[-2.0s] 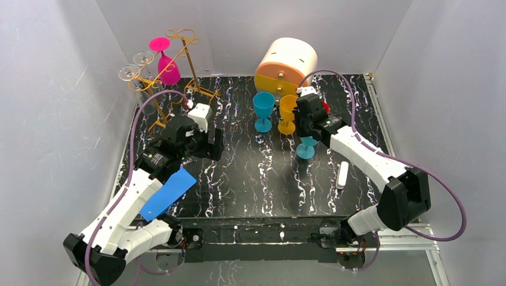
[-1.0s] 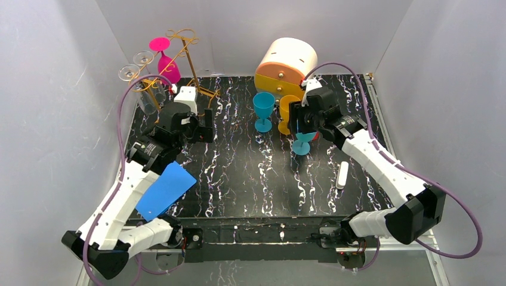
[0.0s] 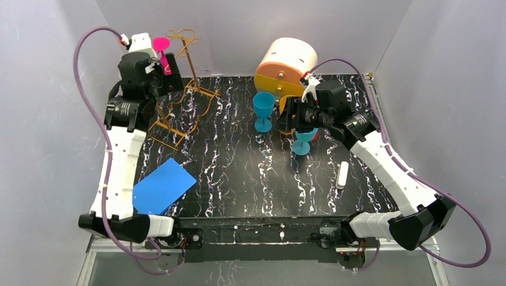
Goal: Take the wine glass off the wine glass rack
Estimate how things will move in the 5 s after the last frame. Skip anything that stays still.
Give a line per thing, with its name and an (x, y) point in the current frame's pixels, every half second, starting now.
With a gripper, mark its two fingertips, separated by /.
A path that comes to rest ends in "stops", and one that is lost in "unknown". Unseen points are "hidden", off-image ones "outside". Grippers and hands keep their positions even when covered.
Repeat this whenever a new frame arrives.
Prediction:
clear wine glass: hidden hidden hidden hidden hidden (151, 92) (159, 92) (165, 94) (171, 96) (176, 99) (182, 101)
gold wire glass rack: (175, 91) (175, 91) (175, 91) (175, 91) (176, 90) (183, 88) (188, 86) (192, 85) (196, 87) (200, 88) (204, 90)
pink wine glass: (166, 63) (166, 63) (166, 63) (166, 63) (169, 62) (174, 60) (177, 59) (179, 59) (182, 61) (185, 64) (188, 67)
robot's left gripper: (147, 82)/(176, 75) (136, 84)/(165, 79) (141, 80)/(170, 79) (143, 85)/(171, 85) (153, 85)/(179, 84) (165, 83)/(188, 80) (178, 81)/(196, 77) (187, 80)/(202, 77) (199, 84)/(214, 82) (213, 90)/(232, 88) (206, 86)/(228, 85)
robot's right gripper: (273, 126)/(286, 125) (273, 130)/(286, 130) (274, 132)/(287, 131) (274, 132)/(287, 131) (274, 134)/(287, 134) stops

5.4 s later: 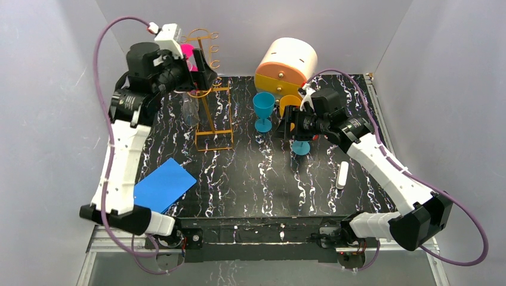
clear wine glass: (187, 104) (187, 104) (187, 104) (187, 104) (185, 103) (181, 102) (176, 100) (170, 99) (161, 98) (156, 113) (165, 137)
robot's left gripper: (190, 73)/(216, 73) (146, 81)/(174, 73) (158, 88)/(175, 81) (172, 87)/(182, 81) (175, 86)/(180, 82) (176, 82)/(178, 80) (176, 81)/(178, 79) (174, 79)/(175, 78) (168, 78)/(170, 77) (147, 98)/(148, 97) (177, 120)/(178, 119)
robot's right gripper: (273, 135)/(287, 136) (274, 132)/(288, 133) (274, 132)/(289, 133) (274, 132)/(288, 133) (273, 133)/(287, 134) (272, 133)/(286, 135) (272, 133)/(286, 135) (272, 133)/(286, 135) (272, 133)/(286, 135) (283, 122)/(298, 124) (287, 119)/(305, 123)

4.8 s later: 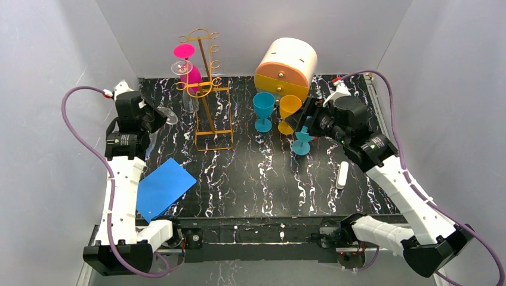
clear wine glass: (156, 134) (186, 146) (211, 151) (236, 156) (252, 159) (252, 159) (254, 157) (257, 153) (258, 151) (257, 146) (256, 142)
robot's left gripper: (161, 114)/(162, 113) (195, 132)/(196, 131) (233, 139)/(234, 139) (251, 142)/(252, 142) (254, 141)/(255, 141) (254, 141)/(256, 141) (252, 148)/(258, 150) (257, 146)/(258, 146) (260, 147)/(261, 147) (260, 151)/(260, 151) (252, 159)/(252, 160)
robot's right gripper: (287, 118)/(303, 121) (283, 123)/(300, 127) (264, 135)/(275, 140) (260, 141)/(263, 144) (258, 145)/(260, 146) (259, 145)/(259, 145) (260, 141)/(260, 141) (261, 142)/(261, 142) (261, 142)/(261, 142) (261, 141)/(263, 141) (266, 133)/(272, 133)

